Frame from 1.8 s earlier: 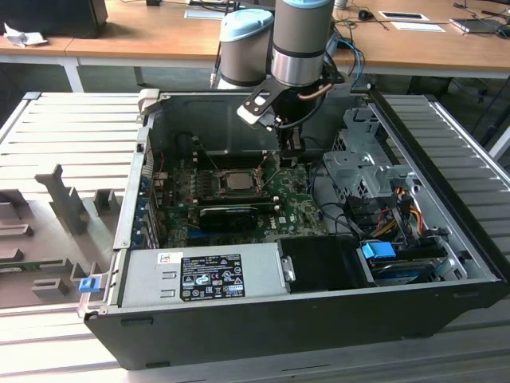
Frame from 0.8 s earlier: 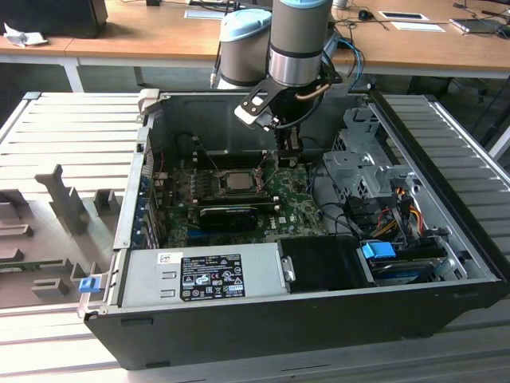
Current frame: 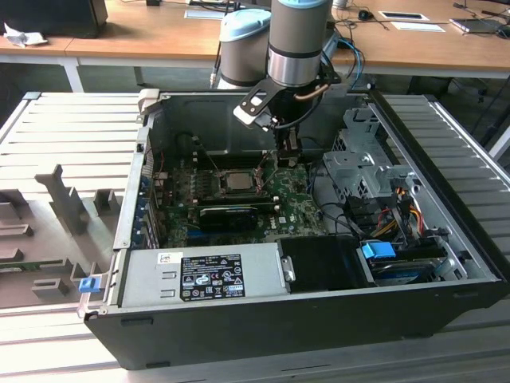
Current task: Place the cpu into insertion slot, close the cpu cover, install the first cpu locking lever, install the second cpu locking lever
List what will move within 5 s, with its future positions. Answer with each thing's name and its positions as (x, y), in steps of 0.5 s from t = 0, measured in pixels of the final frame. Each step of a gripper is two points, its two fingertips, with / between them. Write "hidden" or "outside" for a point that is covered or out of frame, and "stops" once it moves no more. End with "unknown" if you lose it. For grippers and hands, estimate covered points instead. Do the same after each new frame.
metal CPU socket cover: (267, 169) (266, 169) (266, 169) (265, 168) (265, 168) (264, 168) (263, 168) (260, 167) (245, 175) (242, 179) (241, 181)
gripper: (284, 171)/(284, 170) (282, 171)/(282, 171) (281, 171)/(281, 171) (281, 171)/(281, 171) (280, 171)/(280, 171) (278, 172)/(278, 171) (276, 172)/(276, 172) (271, 173)/(271, 172) (268, 174)/(268, 174) (261, 177)/(261, 177) (253, 178)/(253, 177)

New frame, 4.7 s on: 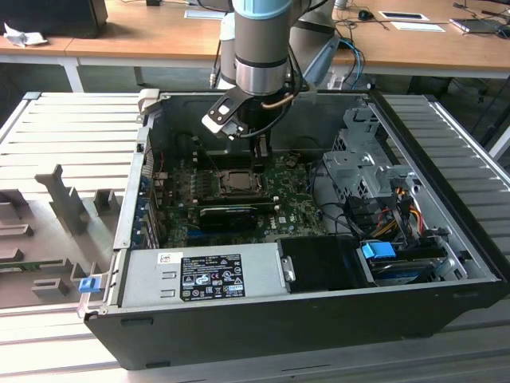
gripper: (258, 177)/(258, 177) (250, 178)/(250, 178) (244, 178)/(244, 178) (242, 178)/(242, 178) (242, 178)/(242, 177) (242, 176)/(242, 176) (242, 174)/(242, 174) (242, 171)/(242, 170) (242, 162)/(242, 162) stops

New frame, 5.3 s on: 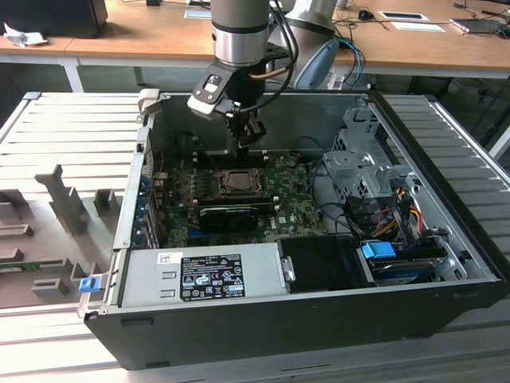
gripper: (242, 161)/(242, 161) (241, 162)/(241, 162) (240, 164)/(240, 163) (237, 166)/(237, 166) (234, 168)/(234, 167) (233, 167)/(233, 167) (237, 164)/(237, 164) stops

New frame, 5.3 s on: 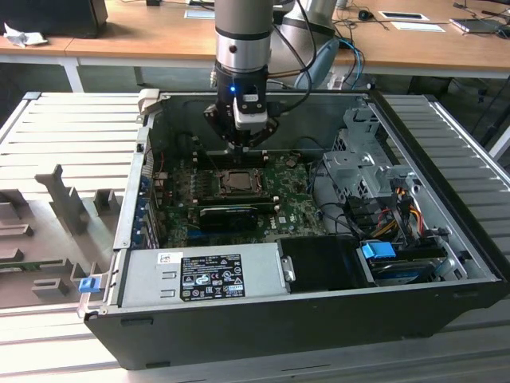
gripper: (241, 166)/(241, 166) (241, 166)/(241, 166) (241, 166)/(241, 166) (241, 166)/(241, 166) (241, 166)/(241, 166) (241, 163)/(241, 163) (240, 162)/(239, 162) (232, 163)/(231, 163) (221, 164)/(220, 164) (213, 165)/(213, 165) (205, 165)/(205, 165)

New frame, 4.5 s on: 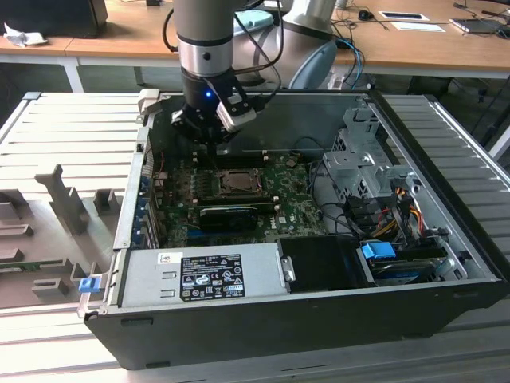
thin metal CPU locking lever: (207, 156) (207, 156) (207, 156) (207, 156) (207, 156) (209, 155) (210, 155) (212, 154) (213, 154) (216, 154) (219, 153)
gripper: (213, 165)/(213, 165) (205, 165)/(205, 165) (199, 166)/(199, 166) (197, 164)/(196, 164) (196, 159)/(196, 159) (200, 158)/(199, 158) (203, 158)/(203, 158) (204, 158)/(204, 158) (207, 158)/(206, 158) (209, 158)/(209, 158) (215, 159)/(214, 159)

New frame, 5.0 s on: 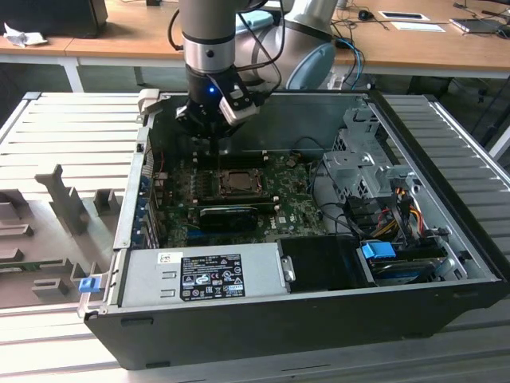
thin metal CPU locking lever: (219, 153) (230, 159) (236, 163) stops
gripper: (215, 159)/(214, 159) (217, 159)/(216, 159) (217, 159)/(216, 159) (217, 159)/(216, 159) (222, 159)/(221, 159) (229, 161)/(229, 161) (236, 164)/(236, 164) (238, 164)/(238, 164) (240, 165)/(240, 165) (243, 166)/(242, 166) (244, 167)/(244, 167)

